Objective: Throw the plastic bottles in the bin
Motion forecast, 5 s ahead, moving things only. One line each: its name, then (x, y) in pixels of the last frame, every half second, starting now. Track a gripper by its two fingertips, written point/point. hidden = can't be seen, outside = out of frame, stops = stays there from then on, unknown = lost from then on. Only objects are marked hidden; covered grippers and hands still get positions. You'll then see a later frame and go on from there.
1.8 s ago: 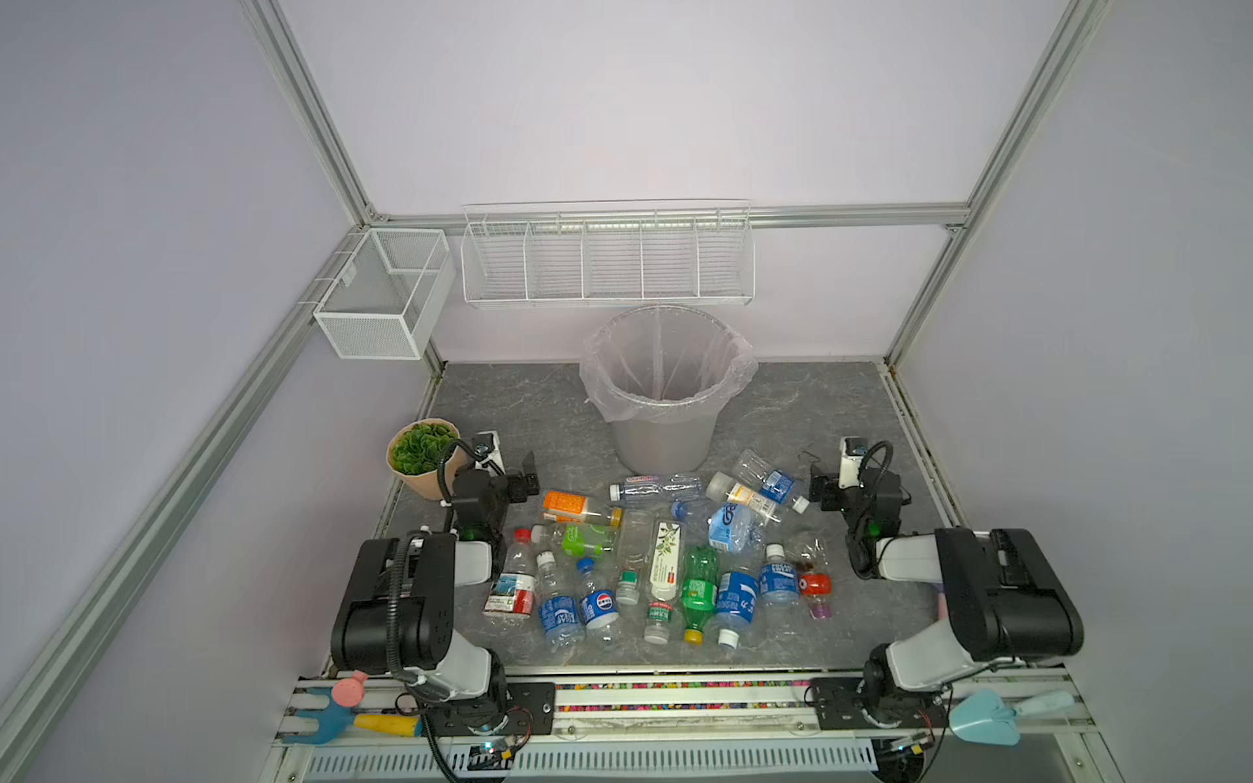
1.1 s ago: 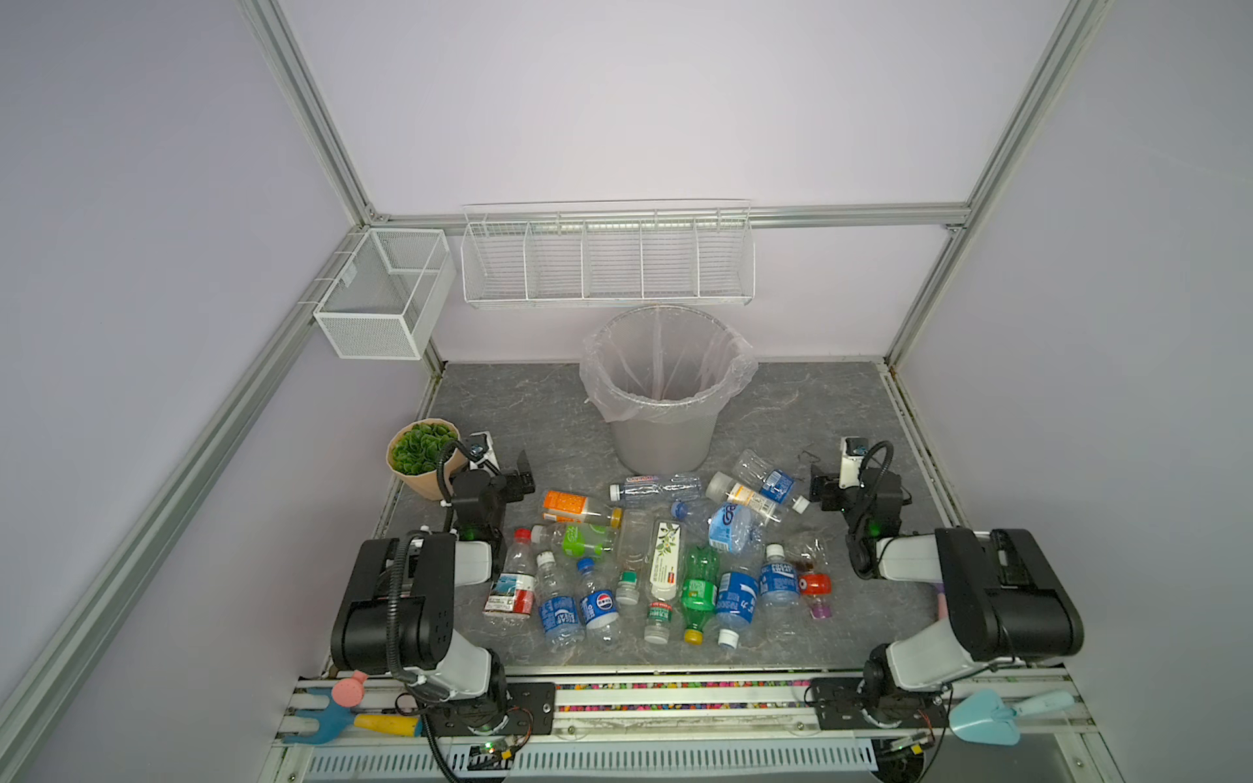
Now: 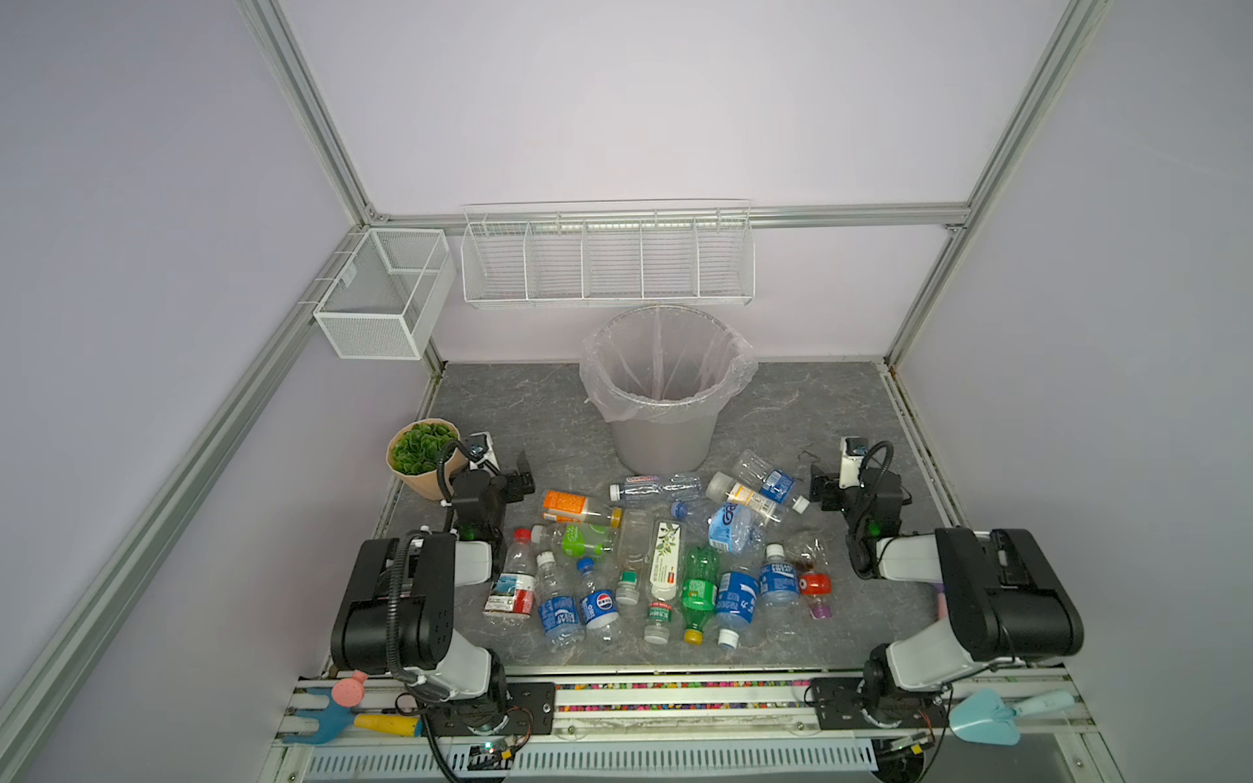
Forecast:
small bottle with blue label and white cap: (781, 593) (781, 593) (781, 593) (781, 593) (781, 593) (781, 593) (781, 593) (799, 597) (810, 600) stops
bottle with red label and purple cap: (812, 574) (812, 574) (812, 574) (812, 574) (812, 574) (812, 574) (812, 574) (833, 576) (845, 579) stops
robot's left gripper: (475, 462)/(523, 455) (460, 434)/(513, 420) (495, 420)/(547, 406) (536, 447)/(581, 438) (542, 474)/(586, 463) (540, 486)/(585, 475) (537, 485)/(583, 475) stops
robot's right gripper: (812, 466)/(854, 466) (821, 434)/(867, 429) (822, 441)/(865, 455) (763, 495)/(804, 490) (730, 532)/(773, 511) (726, 530)/(762, 508) (716, 533)/(745, 512) (721, 543)/(749, 520) stops

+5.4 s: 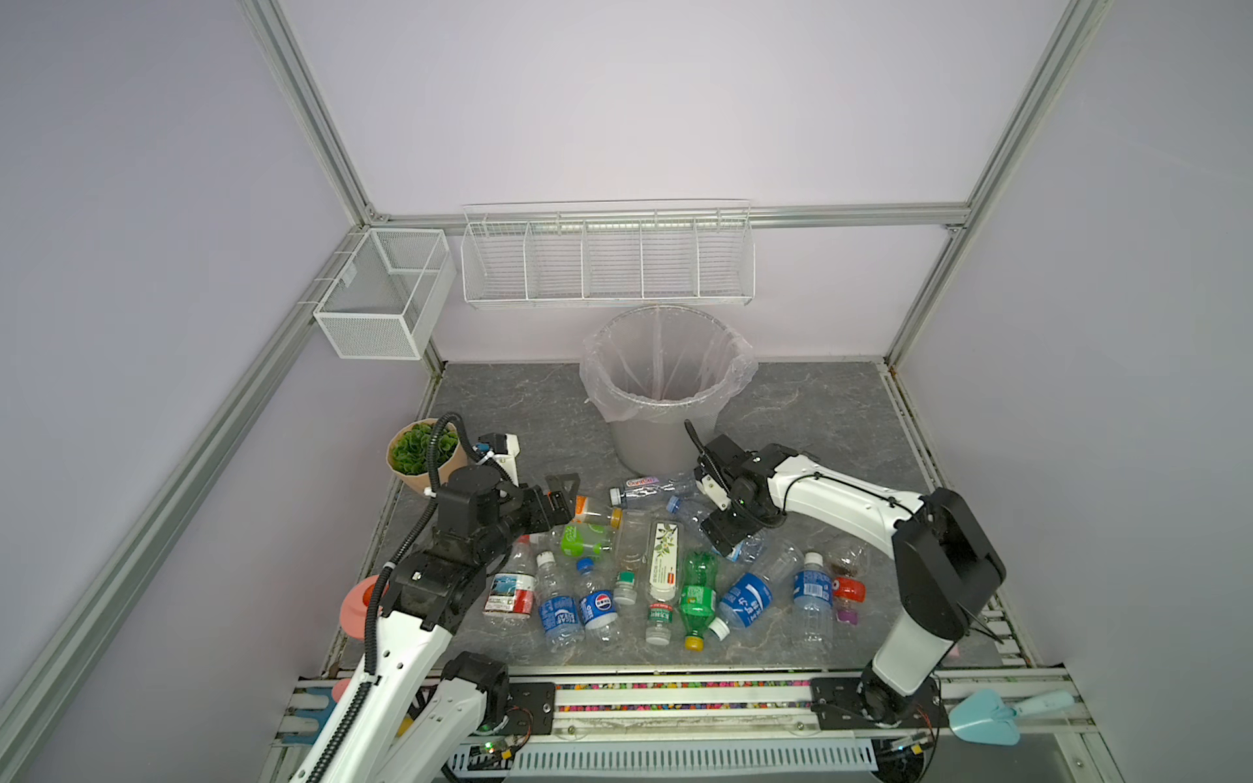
clear bottle with light blue label and blue cap: (724, 530) (724, 530) (722, 530) (722, 530) (720, 527) (721, 507) (749, 430) (773, 344) (752, 280) (702, 323) (658, 378)
robot's right gripper: (717, 546)/(750, 520) (716, 546)/(749, 519) (716, 545)/(747, 518) (718, 543)/(745, 520) (723, 551)/(748, 526) (732, 534)/(758, 510) (760, 466)/(796, 444) (776, 370)/(819, 348) (752, 314)/(795, 293) (699, 287)/(735, 272) (690, 328)/(738, 309)

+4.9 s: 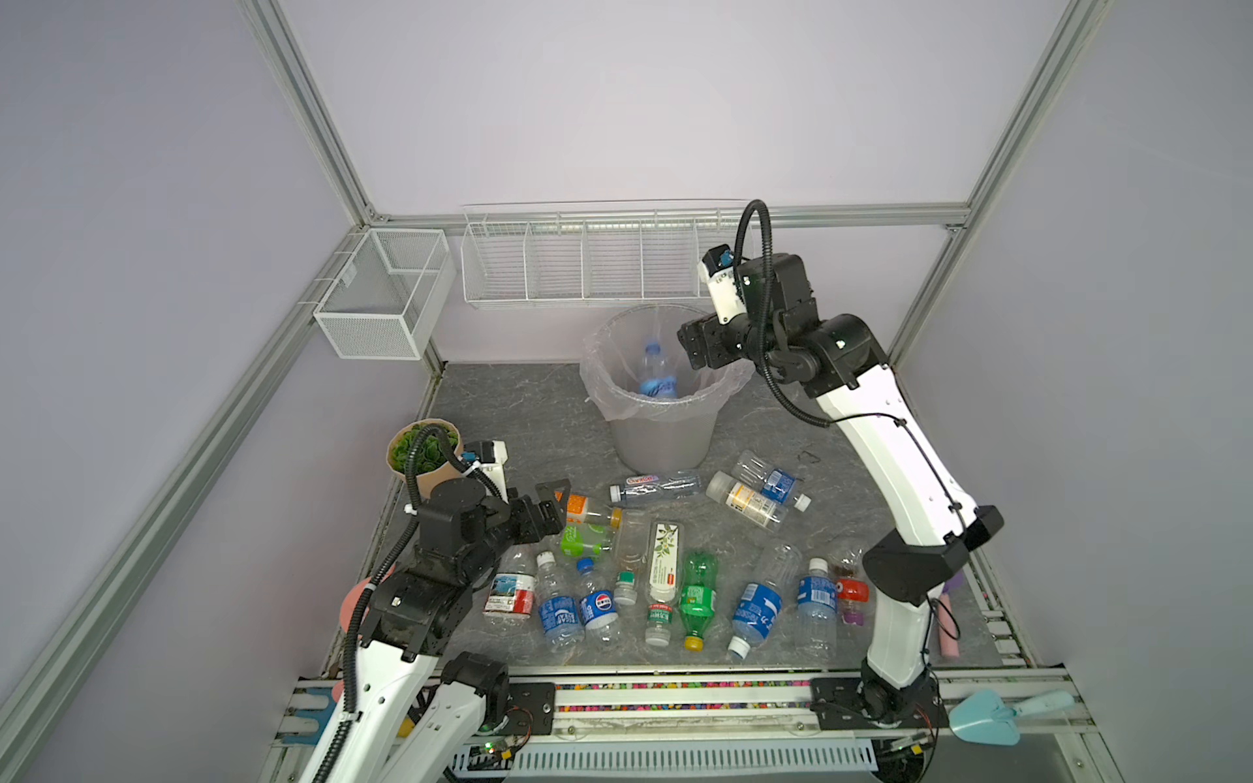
tea bottle with white label: (664, 579) (664, 579) (664, 579) (664, 579) (664, 579) (664, 579) (666, 581) (670, 583) (671, 583) (674, 565) (680, 504)
robot's left gripper: (517, 492)/(567, 484) (519, 492)/(569, 484) (561, 500)/(608, 502) (610, 525)/(656, 533) (643, 544)/(683, 552) (650, 562)/(686, 569) (651, 563)/(685, 569) (656, 565)/(693, 573) (662, 568)/(693, 577) (662, 559)/(686, 566) (670, 495)/(696, 505)
robot's right gripper: (682, 334)/(728, 315) (720, 321)/(771, 301) (747, 359)/(799, 340) (759, 442)/(808, 428) (778, 469)/(826, 457) (778, 477)/(827, 465) (783, 480)/(831, 468) (786, 480)/(834, 468) stops

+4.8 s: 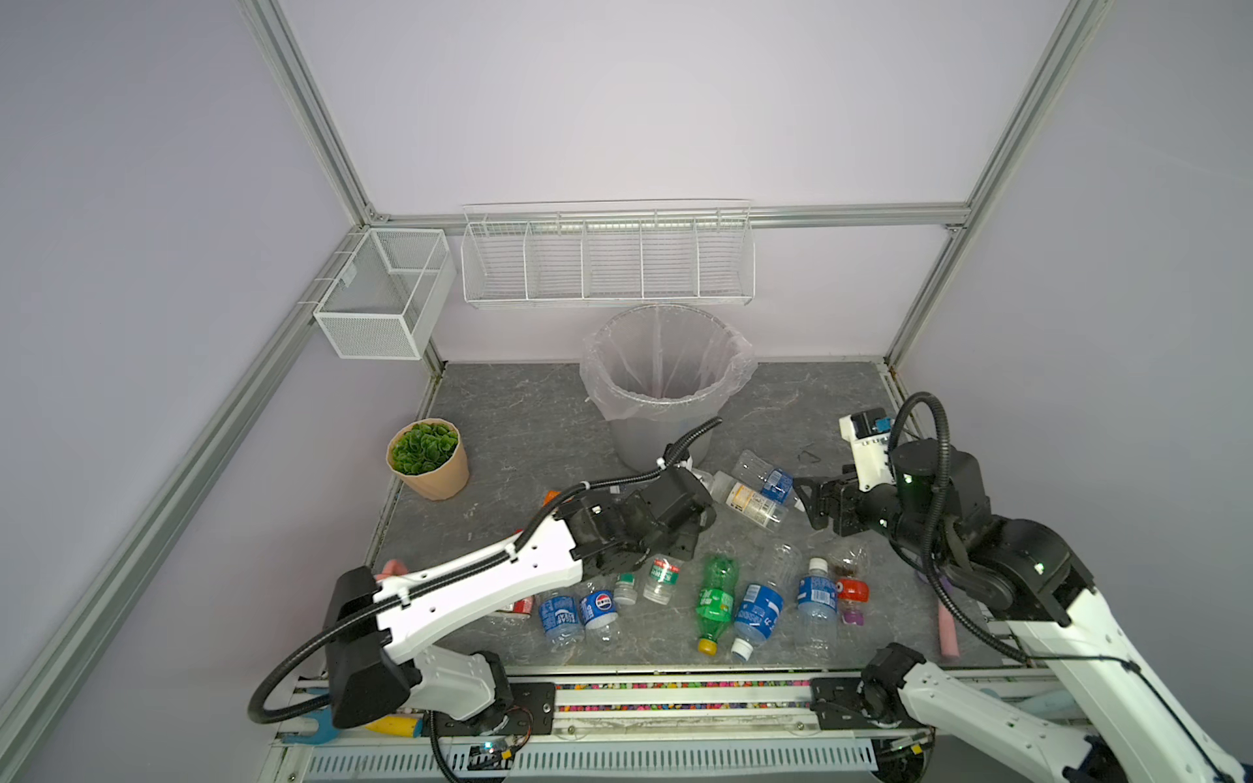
tea bottle with white label: (677, 536) (684, 456) (679, 367) (655, 298) (661, 363) hidden hidden hidden hidden hidden hidden
robot's left gripper: (668, 517)/(694, 525) (670, 451)/(696, 466) (668, 361)/(697, 377) (646, 288)/(676, 298) (612, 299)/(672, 309) (588, 281)/(654, 293) (574, 300)/(639, 317) (568, 357)/(627, 373) (542, 423)/(599, 433) (528, 459)/(583, 463) (526, 465)/(580, 468)
robot's right gripper: (794, 482)/(843, 470) (794, 479)/(843, 468) (798, 479)/(847, 468) (798, 479)/(847, 468) (806, 480)/(854, 469) (804, 479)/(853, 469) (780, 489)/(826, 474) (760, 497)/(803, 479) (767, 522)/(815, 517) (768, 557)/(822, 567) (754, 567)/(800, 577)

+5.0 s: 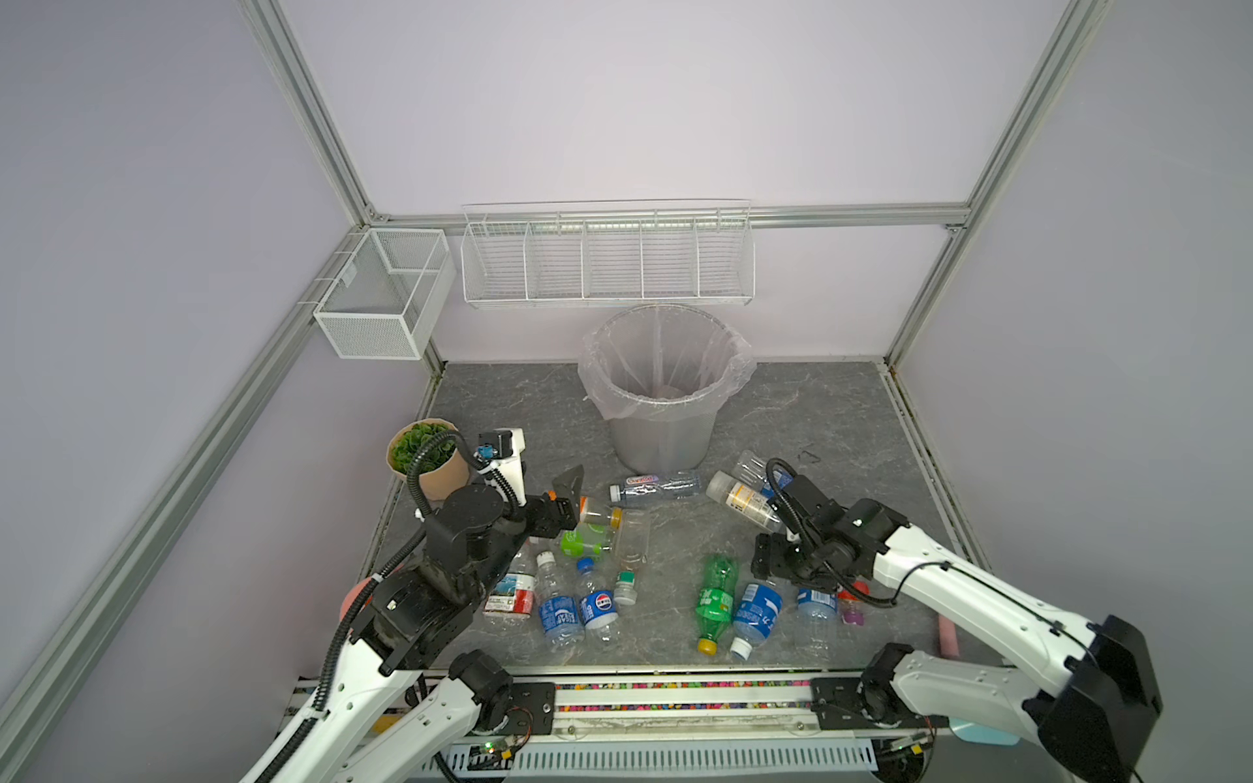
large bottle with blue label and white cap: (764, 599) (764, 599) (766, 599) (767, 599) (769, 581) (782, 523) (795, 464) (803, 398) (791, 331) (754, 310) (712, 340)
robot's left gripper: (526, 466)/(580, 469) (522, 472)/(576, 475) (519, 473)/(574, 476) (518, 476)/(573, 478) (517, 477)/(572, 479) (515, 477)/(570, 479) (515, 477)/(569, 480) (515, 478)/(569, 480) (512, 479)/(567, 481) (510, 480)/(564, 482) (502, 484)/(557, 485)
robot's right gripper: (753, 568)/(799, 578) (750, 572)/(792, 580) (748, 576)/(787, 582) (751, 576)/(782, 581) (749, 572)/(778, 575) (755, 528)/(784, 531) (781, 444)/(811, 442) (798, 378)/(827, 371) (772, 326)/(800, 313) (735, 263)/(764, 249) (702, 241)/(728, 232)

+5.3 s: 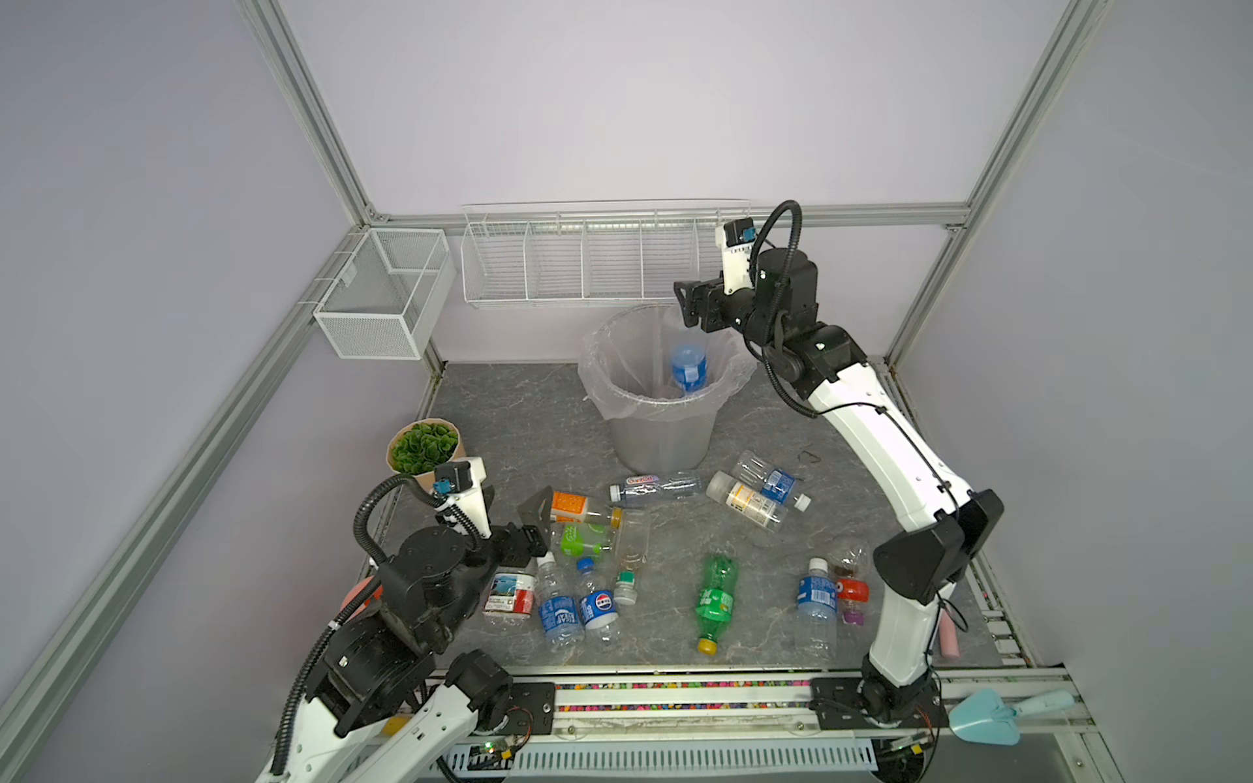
large bottle with blue label and white cap: (687, 358) (664, 390) stops
robot's left gripper: (495, 489)/(550, 490) (495, 490)/(550, 490) (505, 489)/(558, 489) (526, 492)/(578, 492) (564, 506)/(610, 509) (586, 516)/(629, 520) (604, 529)/(645, 535) (610, 538)/(650, 543) (620, 541)/(659, 548) (627, 548)/(664, 558) (642, 549)/(667, 558)
robot's right gripper: (676, 284)/(720, 274) (711, 268)/(759, 256) (739, 325)/(788, 309) (747, 358)/(796, 342) (744, 395)/(791, 382) (749, 410)/(796, 398) (750, 430)/(796, 419) (753, 441)/(798, 431) (759, 440)/(805, 431) (765, 441)/(811, 433) (771, 442)/(818, 434)

